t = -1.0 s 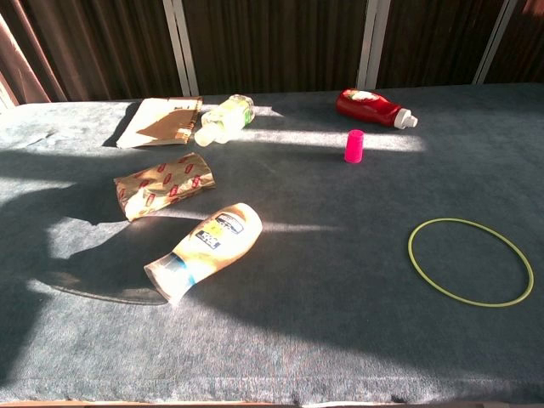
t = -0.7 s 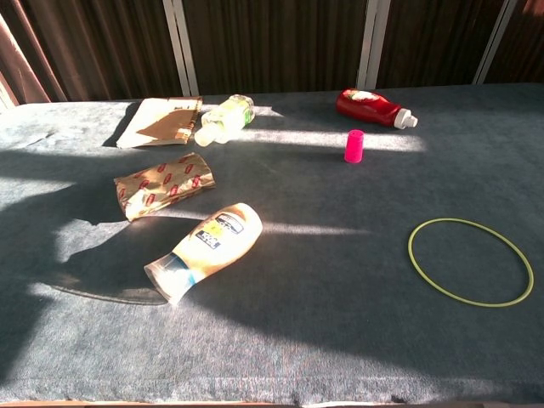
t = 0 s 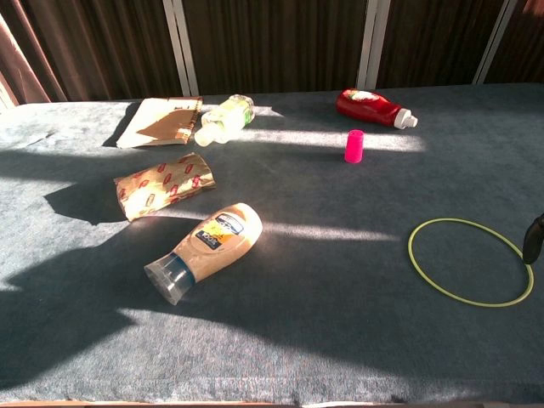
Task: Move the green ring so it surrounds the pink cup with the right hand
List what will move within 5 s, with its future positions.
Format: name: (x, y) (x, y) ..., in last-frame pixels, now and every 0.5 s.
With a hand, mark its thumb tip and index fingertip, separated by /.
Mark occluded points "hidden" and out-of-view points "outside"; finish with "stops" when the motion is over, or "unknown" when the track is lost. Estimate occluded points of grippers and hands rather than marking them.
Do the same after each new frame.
thin green ring: (471, 263) (471, 263) (471, 263) (471, 263) (471, 263) (480, 257) (484, 243) (478, 184) (444, 131) (393, 117) (358, 129)
right robot hand: (542, 300)/(528, 263) (536, 321)/(504, 286) (521, 309)/(502, 288) (517, 307)/(501, 290) (514, 306)/(505, 293) (517, 301)/(515, 293) (520, 278)/(518, 271) (514, 204)/(513, 197) (472, 143)/(472, 138) (413, 126)/(413, 121) (373, 137)/(374, 134)

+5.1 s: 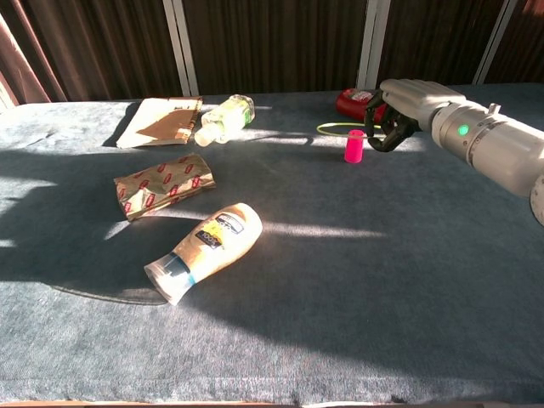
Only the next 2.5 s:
thin green ring: (354, 131) (345, 144) (345, 161) stops
right robot hand: (368, 139)/(370, 136) (358, 154)/(360, 150) (367, 157)/(350, 83) (387, 118)/(367, 37) outside outside

